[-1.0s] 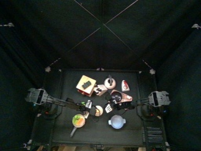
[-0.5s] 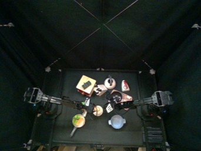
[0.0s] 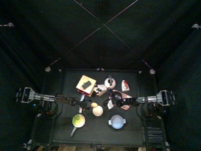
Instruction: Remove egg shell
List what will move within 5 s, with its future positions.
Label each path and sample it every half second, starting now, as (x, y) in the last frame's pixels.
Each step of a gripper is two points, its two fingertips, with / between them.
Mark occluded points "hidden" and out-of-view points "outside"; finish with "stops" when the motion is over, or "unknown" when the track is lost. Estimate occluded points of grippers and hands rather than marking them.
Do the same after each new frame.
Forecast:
robot's left gripper: (94, 101)/(92, 108) (93, 101)/(92, 107) (94, 101)/(92, 107) (94, 100)/(93, 107) (95, 99)/(94, 106) (95, 98)/(94, 105) (95, 98)/(94, 105) (95, 98)/(94, 105) (94, 98)/(94, 104) (94, 99)/(93, 106) (95, 100)/(94, 108)
robot's right gripper: (102, 104)/(103, 102) (100, 106)/(102, 104) (98, 104)/(100, 102) (97, 104)/(98, 101) (95, 104)/(97, 102) (95, 105)/(97, 102) (96, 105)/(97, 103) (96, 105)/(98, 103) stops

